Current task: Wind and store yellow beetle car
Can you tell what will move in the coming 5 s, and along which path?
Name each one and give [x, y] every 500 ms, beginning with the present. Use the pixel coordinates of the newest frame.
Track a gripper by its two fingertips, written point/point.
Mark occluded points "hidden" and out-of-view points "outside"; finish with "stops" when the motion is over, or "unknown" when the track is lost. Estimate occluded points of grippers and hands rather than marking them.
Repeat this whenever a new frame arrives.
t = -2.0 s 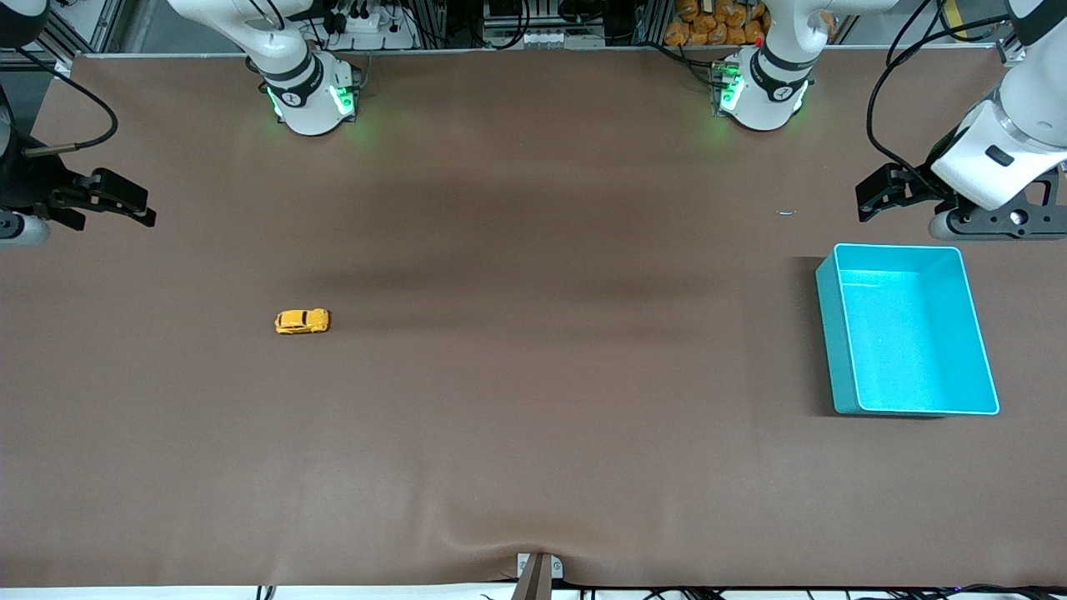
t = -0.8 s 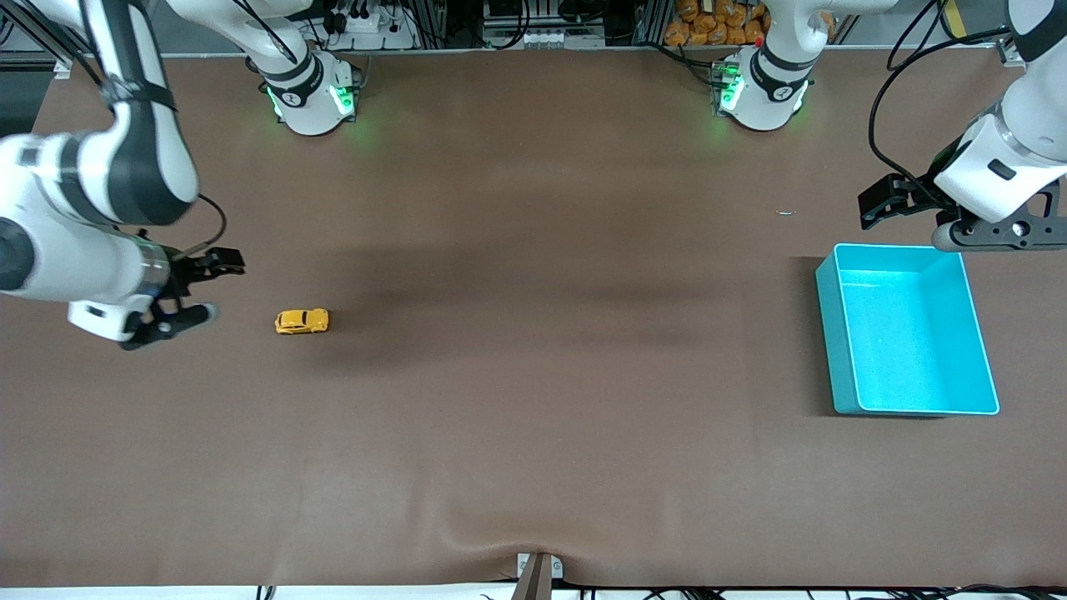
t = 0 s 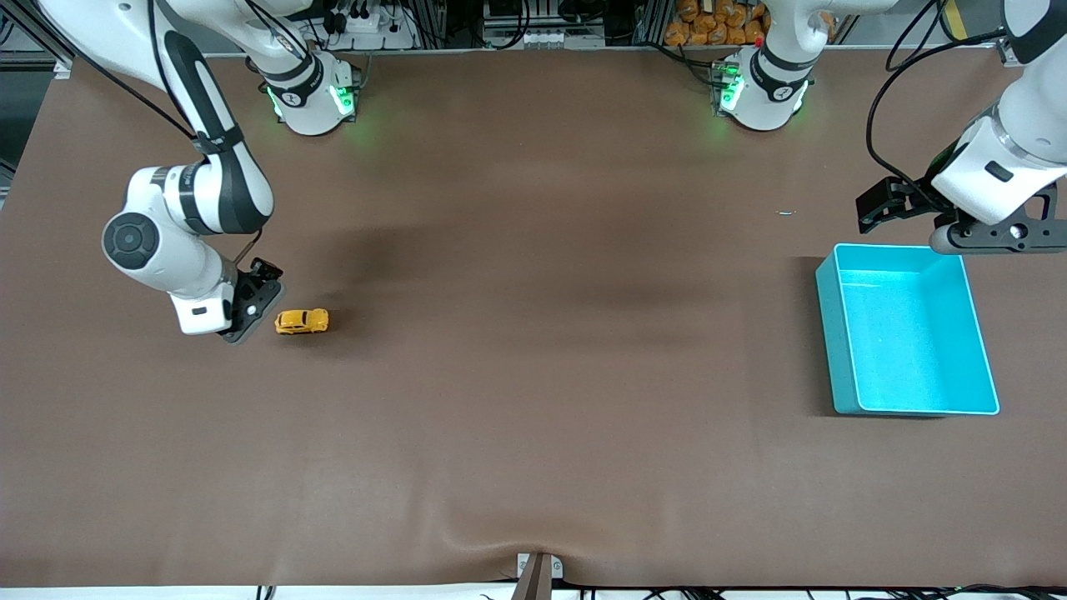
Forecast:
yellow beetle toy car: [302, 322] [302, 322] [302, 322] [302, 322] [302, 323] [302, 323] [302, 323] [302, 323] [294, 323] [281, 323] [277, 323]
robot's right gripper: [246, 325]/[277, 289] [262, 339]/[280, 298] [279, 343]/[291, 302] [295, 341]/[304, 304] [299, 333]/[304, 313] [299, 333]/[303, 313] [299, 333]/[303, 313] [299, 333]/[303, 313] [299, 333]/[303, 313] [274, 332]/[278, 313] [275, 332]/[279, 313]

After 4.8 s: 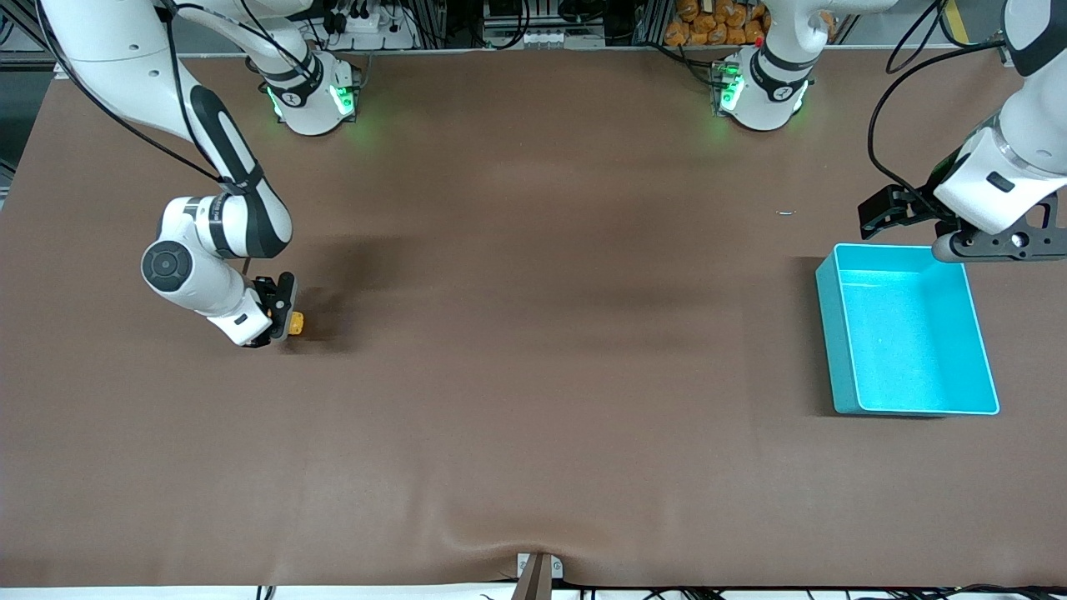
yellow beetle toy car: [277, 323] [277, 323] [280, 323] [281, 323] [282, 323] [276, 323] [268, 323] [260, 323] [253, 323] [250, 323] [240, 323]
robot's right gripper: [275, 332]/[279, 313] [276, 332]/[280, 313] [278, 333]/[282, 313] [281, 332]/[285, 313] [280, 333]/[284, 313] [271, 333]/[275, 313] [263, 333]/[268, 313] [256, 333]/[261, 313] [251, 333]/[256, 313] [247, 333]/[252, 313] [234, 333]/[238, 313]

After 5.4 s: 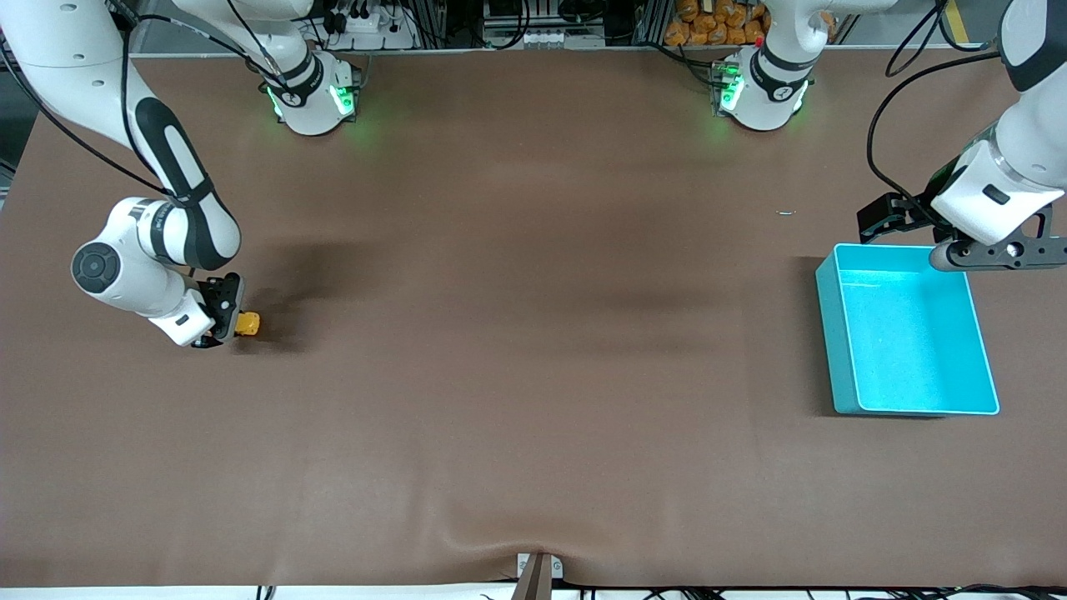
yellow beetle toy car: [233, 323] [269, 322] [380, 320] [496, 315] [561, 311] [572, 310] stops
robot's left gripper: [865, 238]/[933, 236] [865, 238]/[933, 236] [865, 238]/[933, 236] [865, 238]/[933, 236] [864, 238]/[933, 236] [860, 238]/[928, 236] [750, 241]/[814, 231] [613, 311]/[663, 291] [575, 302]/[622, 281] [580, 309]/[625, 287] [572, 312]/[615, 287]
robot's right gripper: [231, 333]/[235, 313] [216, 343]/[226, 302] [210, 342]/[221, 302] [201, 342]/[216, 301] [173, 336]/[195, 295] [162, 325]/[199, 289] [103, 288]/[158, 263] [58, 258]/[123, 243] [59, 242]/[125, 232] [78, 247]/[143, 237] [86, 251]/[150, 240]

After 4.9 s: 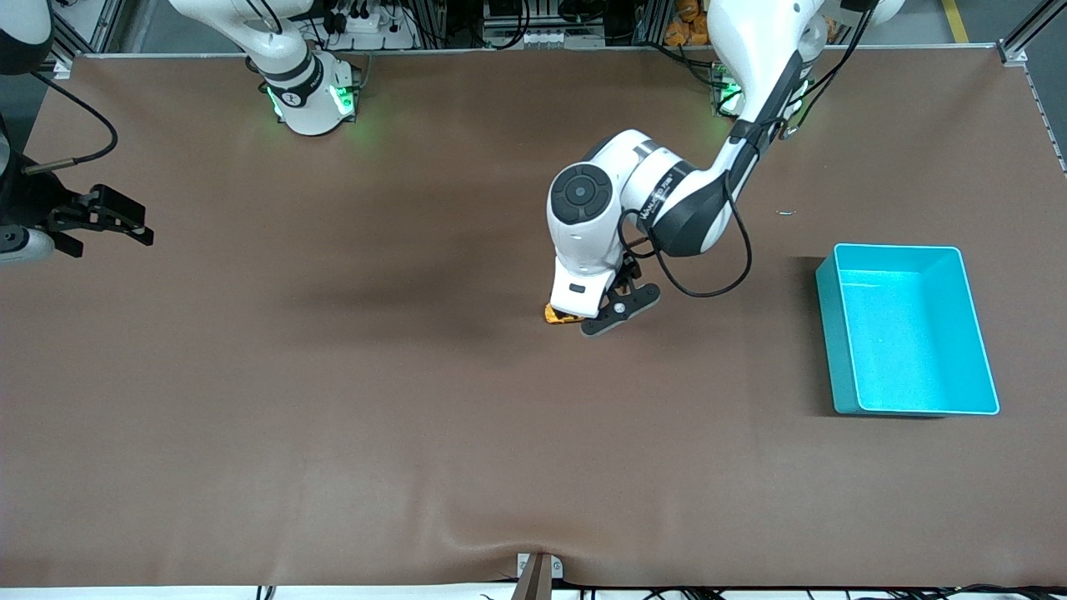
yellow beetle toy car: [572, 310] hidden hidden [572, 310] [572, 310] [572, 310] [572, 310] [593, 329] [703, 357] [843, 359] [916, 336]
robot's left gripper: [575, 311]/[619, 287] [564, 315]/[605, 289] [531, 327]/[560, 293] [550, 326]/[560, 285] [570, 322]/[571, 281] [570, 325]/[571, 284] [572, 318]/[573, 295] [584, 333]/[584, 313] [699, 368]/[697, 343] [858, 376]/[860, 350] [918, 349]/[934, 330]
robot's right gripper: [85, 250]/[149, 239] [85, 251]/[149, 240] [85, 252]/[150, 242] [83, 253]/[148, 242] [84, 254]/[149, 243] [89, 257]/[153, 246] [90, 258]/[153, 247] [91, 260]/[155, 249] [92, 260]/[156, 249] [93, 261]/[157, 250] [101, 265]/[165, 252]

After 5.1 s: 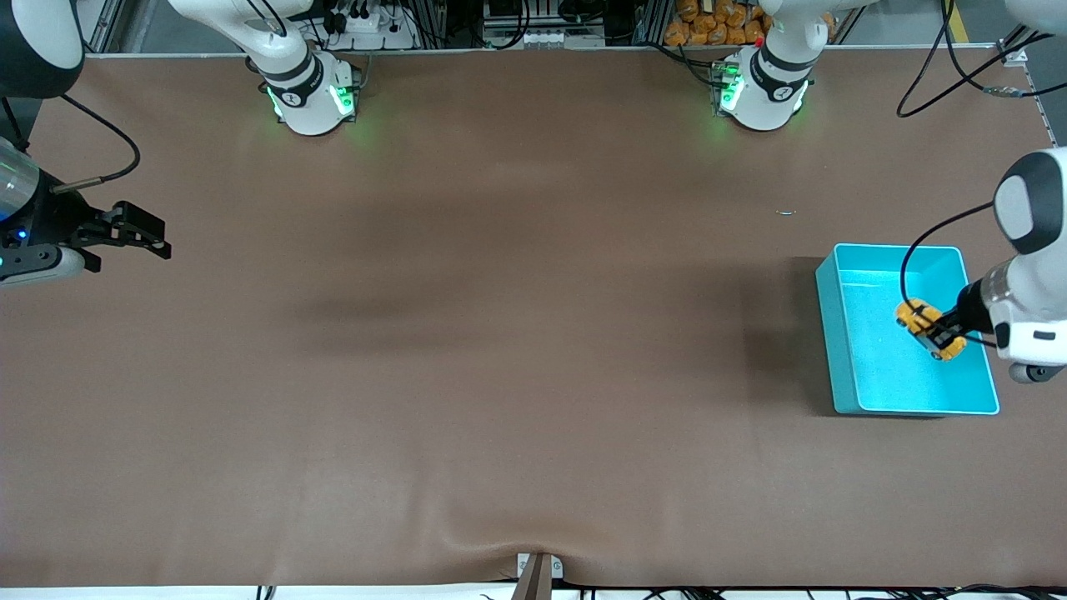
yellow beetle toy car: [930, 328] [917, 315] [913, 326] [908, 337] [899, 340] [889, 336] stops
robot's left gripper: [923, 337]/[943, 321] [908, 317]/[934, 312] [914, 320]/[940, 322] [902, 338]/[926, 340] [890, 339]/[913, 340] [882, 332]/[905, 333] [884, 329]/[910, 331] [906, 333]/[958, 336] [891, 322]/[950, 328] [879, 296]/[944, 302] [870, 236]/[939, 242]

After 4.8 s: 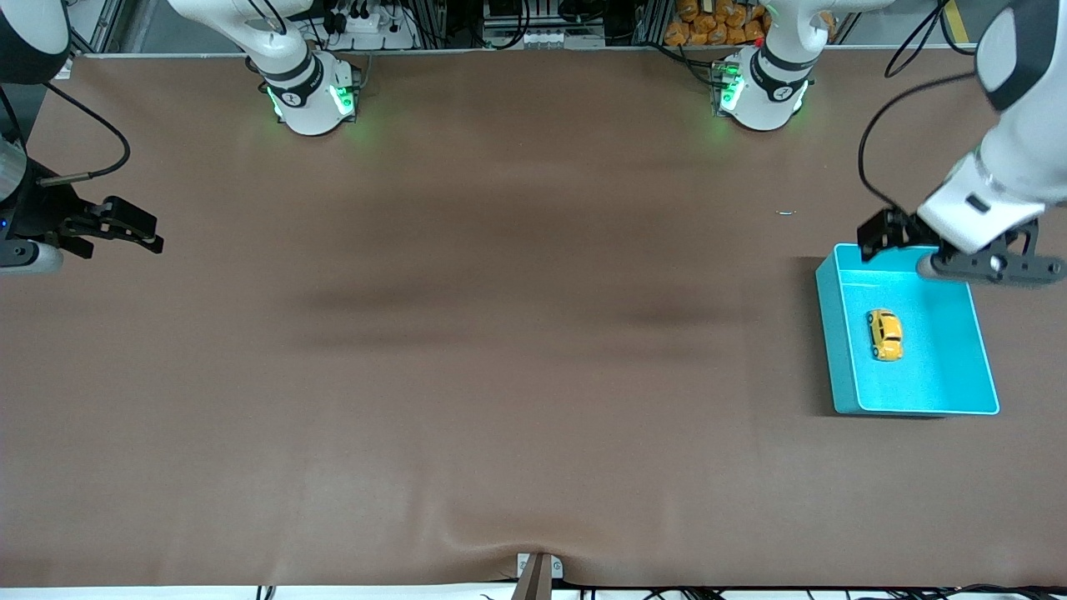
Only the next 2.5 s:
robot's left gripper: [866, 259]/[935, 264] [894, 212]/[968, 216] [882, 204]/[953, 210] [895, 207]/[967, 212] stops

